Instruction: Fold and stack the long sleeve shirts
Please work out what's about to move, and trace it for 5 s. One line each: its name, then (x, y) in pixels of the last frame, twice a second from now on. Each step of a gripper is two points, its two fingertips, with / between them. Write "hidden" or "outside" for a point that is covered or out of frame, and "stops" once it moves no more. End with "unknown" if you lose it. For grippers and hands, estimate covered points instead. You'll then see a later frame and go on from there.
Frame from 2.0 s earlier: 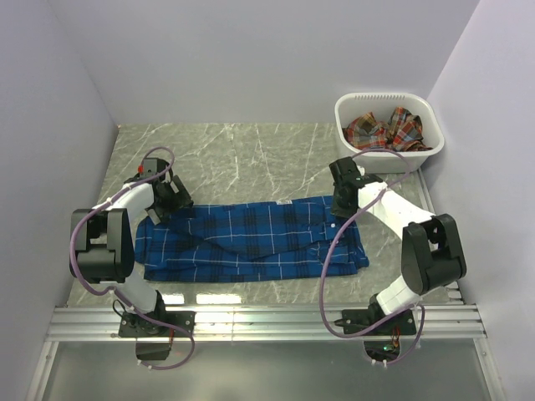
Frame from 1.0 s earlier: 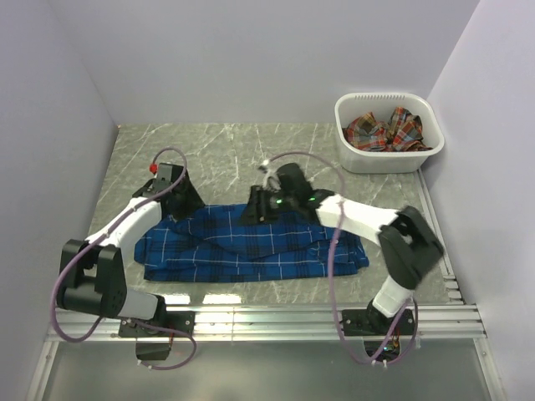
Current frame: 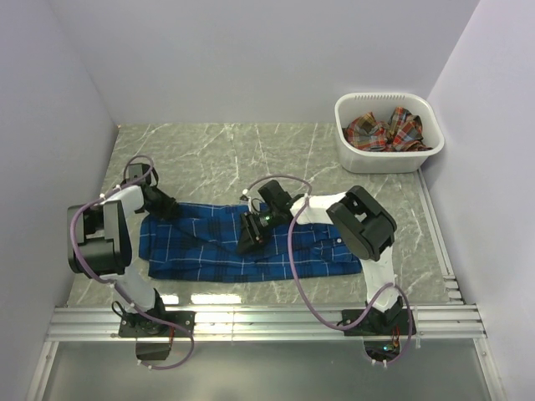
blue plaid long sleeve shirt: (252, 241) (252, 241) (254, 241) (247, 233) (241, 225) (239, 221) (238, 218) (234, 211) stops
robot's left gripper: (176, 216)/(180, 211) (155, 205)/(171, 187) (184, 232)/(203, 215) (193, 227)/(210, 211) (199, 166)/(218, 154) (180, 141)/(201, 124) (193, 197)/(214, 182) (202, 178)/(223, 167) (196, 166)/(219, 154) (177, 220)/(201, 204) (191, 273)/(211, 254)
robot's right gripper: (237, 254)/(244, 254) (254, 247)/(262, 245) (297, 233)/(309, 231) (298, 249)/(310, 245) (250, 260)/(260, 255) (259, 240)/(271, 234) (276, 254)/(286, 248) (259, 262)/(269, 256) (256, 249)/(267, 243) (282, 233)/(302, 233) (280, 255)/(297, 258)

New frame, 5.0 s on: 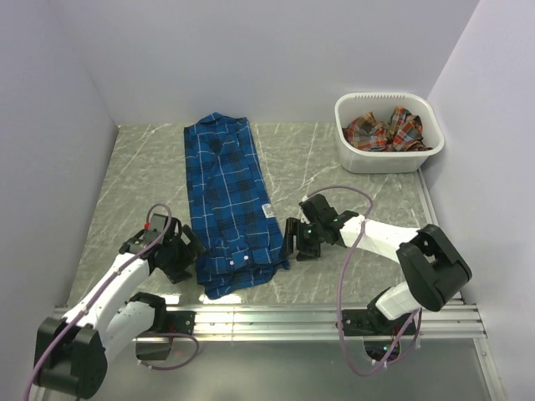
blue plaid long sleeve shirt: (232, 208) (232, 208) (231, 208) (231, 210) (229, 202) (225, 183) (222, 174) stops
robot's left gripper: (192, 274)/(211, 255) (202, 277)/(218, 260) (210, 276)/(218, 267) (212, 274)/(213, 274) (213, 260)/(213, 260) (198, 221)/(198, 220) (191, 199)/(191, 199) (190, 199)/(191, 197) (181, 185)/(194, 166) (165, 166)/(183, 148) (175, 183)/(193, 165)
robot's right gripper: (280, 255)/(296, 258) (270, 254)/(284, 259) (266, 258)/(276, 261) (273, 263)/(273, 263) (272, 256)/(272, 256) (262, 218)/(262, 218) (249, 188)/(249, 188) (243, 187)/(244, 187) (240, 171)/(251, 176) (255, 161)/(269, 165) (257, 191)/(271, 194)

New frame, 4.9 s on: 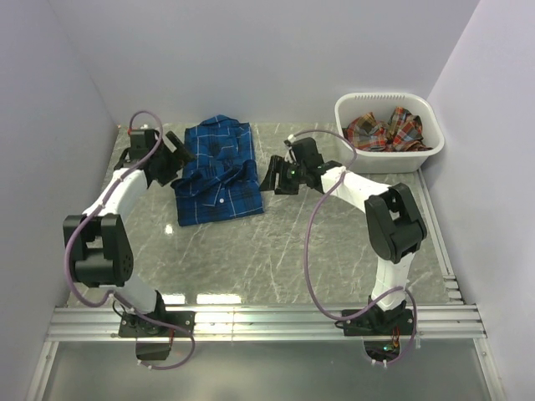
blue plaid long sleeve shirt: (219, 172) (219, 172) (221, 174) (238, 191) (246, 200) stops
robot's left gripper: (177, 174)/(195, 157) (167, 206)/(183, 186) (176, 224)/(191, 207) (184, 229)/(200, 212) (187, 232)/(204, 217) (189, 226)/(207, 211) (194, 228)/(213, 215) (192, 228)/(212, 215) (179, 214)/(199, 199) (171, 218)/(190, 203) (172, 224)/(191, 209)
robot's right gripper: (259, 189)/(274, 192) (251, 196)/(263, 200) (259, 211)/(259, 211) (277, 238)/(279, 238) (278, 209)/(285, 209) (259, 227)/(265, 227) (265, 195)/(270, 198) (270, 194)/(276, 196) (236, 226)/(246, 215) (239, 235)/(246, 224) (243, 222)/(244, 221)

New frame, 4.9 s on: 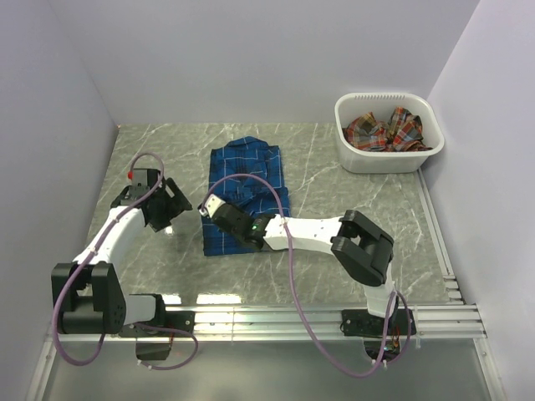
robot's left gripper: (171, 222)/(191, 208) (175, 228)/(194, 214) (187, 229)/(207, 217) (211, 205)/(217, 201) (223, 190)/(227, 187) (225, 188)/(230, 185) (218, 168)/(230, 161) (232, 200)/(248, 195) (243, 199)/(260, 196) (247, 199)/(263, 196) (248, 197)/(262, 196)
robot's right gripper: (245, 224)/(246, 223) (243, 199)/(244, 198) (252, 188)/(260, 185) (262, 174)/(270, 172) (269, 195)/(273, 194) (267, 181)/(271, 181) (261, 175)/(264, 176) (257, 195)/(259, 195) (261, 188)/(264, 189) (266, 190)/(268, 191) (267, 189)/(269, 190)

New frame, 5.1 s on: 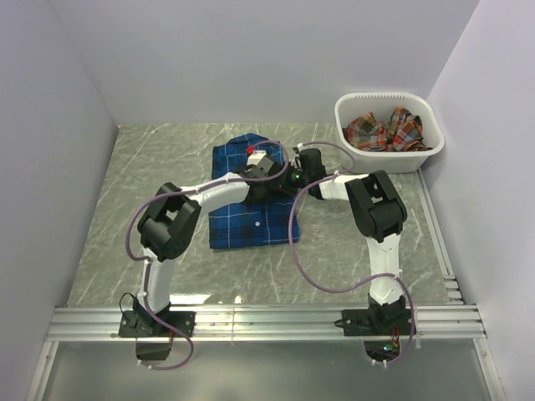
robot's left gripper: (247, 198)/(260, 198) (235, 191)/(248, 189) (231, 193)/(243, 190) (235, 193)/(246, 190) (241, 187)/(256, 183) (217, 168)/(237, 157) (212, 190)/(223, 181) (211, 190)/(222, 179) (218, 205)/(229, 194) (216, 221)/(229, 209) (229, 222)/(237, 216)
robot's right gripper: (267, 189)/(269, 190) (267, 189)/(269, 190) (264, 188)/(267, 189) (254, 185)/(257, 186) (260, 182)/(264, 183) (274, 159)/(283, 162) (238, 186)/(245, 189) (247, 187)/(253, 191) (273, 180)/(278, 185) (275, 183)/(282, 188) (242, 213)/(249, 215)

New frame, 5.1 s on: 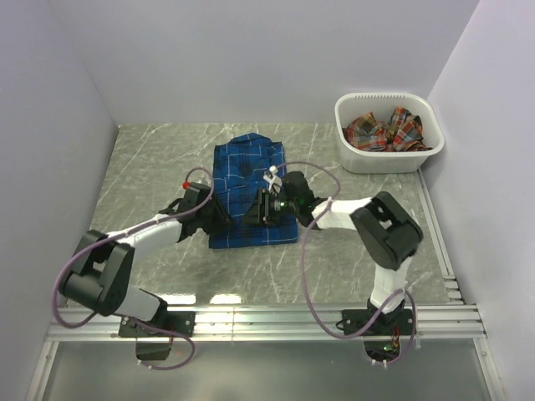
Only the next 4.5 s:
blue plaid long sleeve shirt: (252, 193) (253, 193) (254, 194) (254, 195) (254, 195) (254, 195) (253, 195) (250, 198) (242, 202) (235, 206)
robot's left gripper: (229, 227)/(236, 222) (227, 232)/(231, 229) (223, 232)/(227, 228) (218, 226)/(228, 219) (233, 243)/(237, 240) (220, 246)/(226, 241) (211, 182)/(229, 173) (230, 163)/(246, 157) (212, 176)/(225, 167) (193, 223)/(204, 207)
robot's right gripper: (240, 222)/(247, 224) (248, 233)/(254, 235) (275, 234)/(280, 237) (271, 233)/(277, 235) (258, 246)/(264, 248) (272, 241)/(278, 243) (284, 232)/(292, 233) (272, 243)/(281, 243) (278, 230)/(288, 229) (280, 185)/(290, 183)

